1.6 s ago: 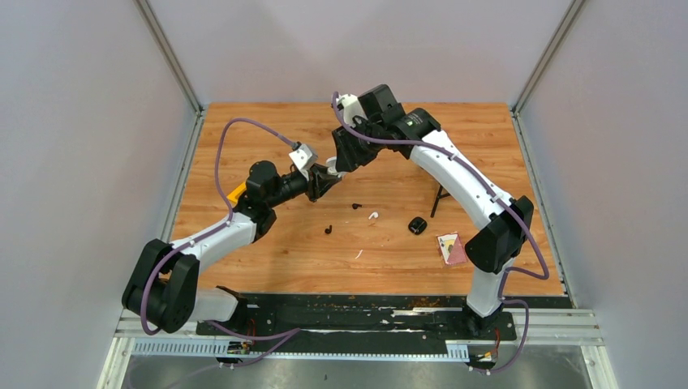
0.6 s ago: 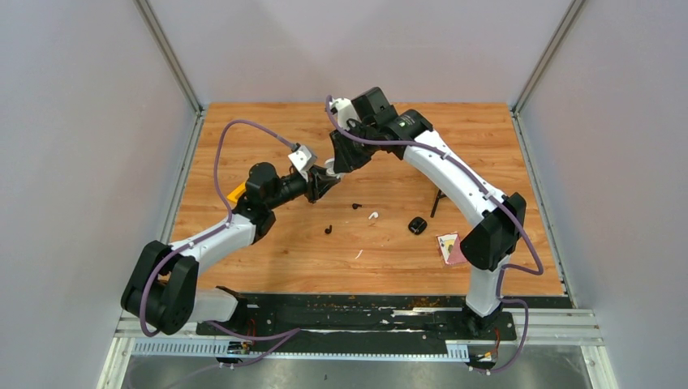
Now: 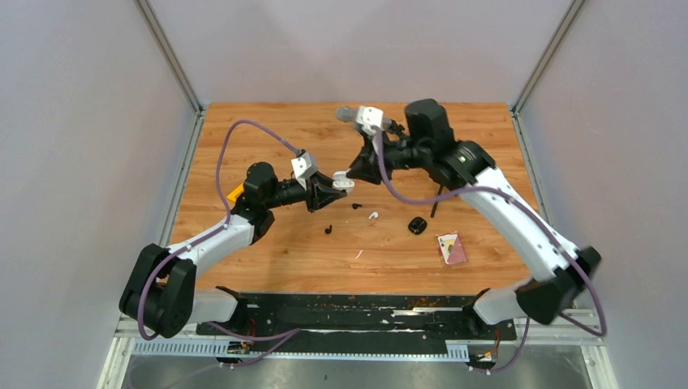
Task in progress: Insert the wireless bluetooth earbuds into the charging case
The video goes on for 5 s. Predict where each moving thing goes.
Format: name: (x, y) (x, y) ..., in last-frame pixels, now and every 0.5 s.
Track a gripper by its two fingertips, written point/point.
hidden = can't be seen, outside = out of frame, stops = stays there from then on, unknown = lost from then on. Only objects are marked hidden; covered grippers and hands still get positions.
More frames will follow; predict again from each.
white charging case: (343, 182) (343, 187) (344, 191) (344, 192) (344, 193) (344, 193) (345, 191) (343, 178) (336, 164) stops
robot's left gripper: (345, 187)/(347, 193) (349, 195)/(349, 202) (349, 198)/(349, 205) (349, 199)/(349, 206) (349, 200)/(349, 207) (349, 199)/(348, 206) (349, 197)/(348, 204) (346, 178)/(348, 184) (342, 167)/(345, 172) stops
robot's right gripper: (346, 175)/(348, 169) (340, 182)/(338, 175) (344, 199)/(341, 194) (342, 199)/(339, 194) (341, 197)/(338, 193) (340, 197)/(337, 193) (345, 197)/(335, 183) (350, 184)/(347, 168) (331, 166)/(336, 159) (334, 167)/(340, 161) (330, 159)/(340, 152)

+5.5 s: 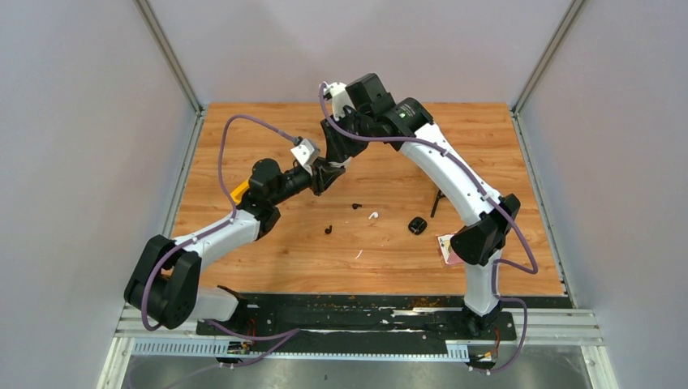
white charging case: (338, 161) hidden hidden hidden (351, 187) (350, 189) (349, 185) (321, 166) (301, 157) stops
robot's left gripper: (341, 164)/(345, 169) (342, 163)/(346, 168) (342, 163)/(346, 167) (351, 175)/(353, 181) (355, 191)/(355, 197) (356, 195)/(355, 202) (355, 188)/(355, 195) (325, 175)/(328, 179) (303, 163)/(307, 167) stops
robot's right gripper: (328, 159)/(337, 153) (328, 159)/(334, 154) (330, 158)/(334, 155) (337, 170)/(339, 166) (346, 186)/(346, 180) (354, 199)/(353, 198) (348, 190)/(348, 187) (375, 209)/(377, 199) (359, 227)/(354, 212) (358, 246)/(349, 235) (353, 250)/(346, 241)

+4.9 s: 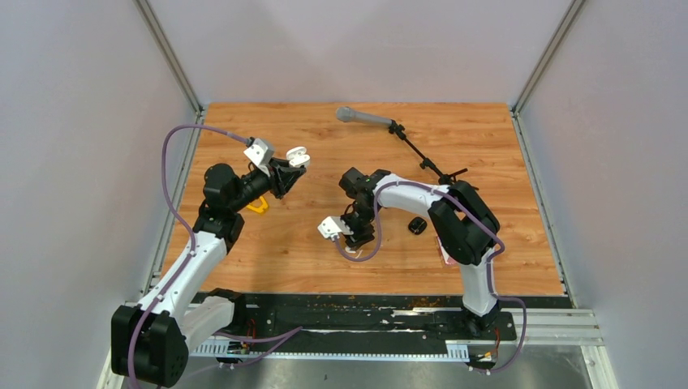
white earbud: (350, 249) (350, 249) hidden (361, 213) (364, 205) hidden hidden hidden (365, 202) (365, 202) hidden
robot's right gripper: (355, 250)/(347, 240) (350, 252)/(345, 246) (349, 254)/(345, 249) (350, 242)/(348, 239) (357, 189)/(357, 187) (373, 200)/(373, 196) (375, 212)/(377, 206) (375, 211)/(377, 206) (370, 198)/(369, 191) (370, 208)/(368, 198) (365, 208)/(363, 199)

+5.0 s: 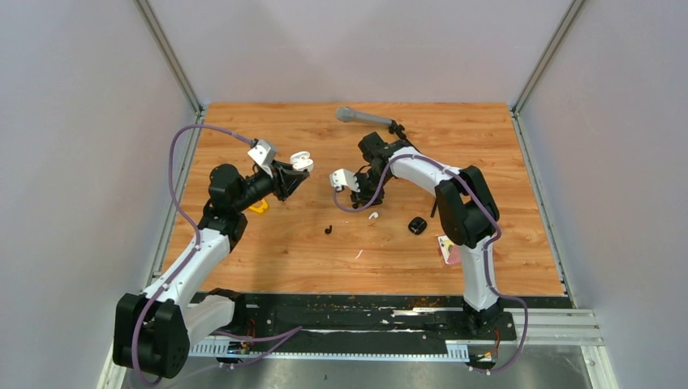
white earbud: hidden hidden (369, 204) (369, 204) hidden hidden hidden (385, 213) (396, 219) stops
white earbud: (373, 215) (373, 215) (373, 215) (373, 215) (373, 215) (373, 215) (378, 219) (383, 223) (390, 227) stops
robot's right gripper: (365, 207)/(363, 199) (367, 209)/(365, 202) (363, 199)/(364, 191) (370, 202)/(371, 194) (363, 207)/(365, 198) (366, 209)/(368, 202) (366, 209)/(367, 203) (367, 210)/(367, 206) (370, 195)/(370, 192) (400, 205)/(400, 201) (394, 205)/(394, 200)

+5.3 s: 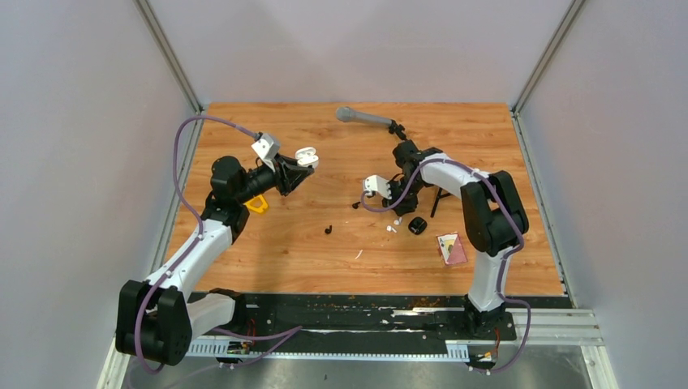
white earbud: (398, 220) hidden hidden hidden hidden hidden (400, 229) (399, 230) (397, 232) stops
robot's right gripper: (398, 215)/(398, 210) (396, 227)/(394, 220) (396, 230)/(394, 223) (392, 231)/(390, 223) (392, 232)/(390, 226) (388, 223)/(388, 221) (395, 217)/(395, 214) (404, 225)/(403, 220) (399, 232)/(398, 227) stops

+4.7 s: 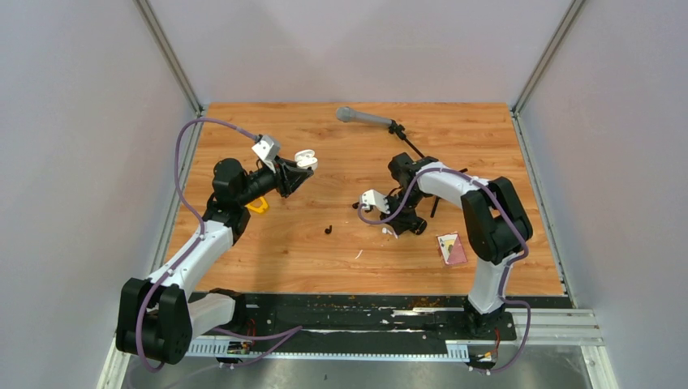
white charging case: (306, 160) (306, 160) (310, 161) (322, 165) hidden hidden hidden hidden hidden (344, 164) hidden
robot's left gripper: (308, 167)/(312, 170) (308, 167)/(312, 170) (308, 167)/(312, 170) (324, 173)/(327, 177) (349, 172)/(352, 177) stops
robot's right gripper: (397, 234)/(396, 229) (395, 234)/(394, 229) (396, 231)/(395, 228) (384, 182)/(383, 178) (354, 163)/(354, 158) (351, 160)/(351, 155) (345, 162)/(345, 157) (344, 164)/(344, 159) (344, 163)/(344, 158) (344, 168)/(344, 162) (351, 173)/(349, 154)

